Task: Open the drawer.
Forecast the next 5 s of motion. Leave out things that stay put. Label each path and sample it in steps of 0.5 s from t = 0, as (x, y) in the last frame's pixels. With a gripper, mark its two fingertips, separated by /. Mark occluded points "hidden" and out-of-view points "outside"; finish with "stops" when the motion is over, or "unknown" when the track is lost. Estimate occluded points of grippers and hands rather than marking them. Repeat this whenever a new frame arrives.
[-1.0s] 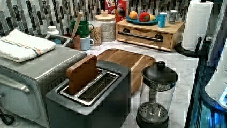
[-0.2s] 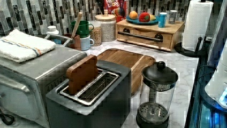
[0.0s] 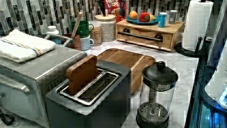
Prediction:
black robot gripper: (105, 16)/(121, 10) (116, 18)/(129, 15) (128, 24)/(139, 21) (132, 24)/(142, 20) (130, 27)/(138, 22) (132, 29)/(139, 24) (133, 32)/(140, 27) (134, 37)/(141, 31) (134, 41)/(142, 35) (134, 44)/(142, 39) (132, 45)/(141, 40)

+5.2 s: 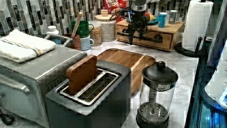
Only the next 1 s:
wooden drawer with black handle: (144, 37) (140, 40) (137, 42)
black robot gripper: (131, 45)/(140, 40) (122, 50)/(132, 46) (115, 56)/(125, 51)

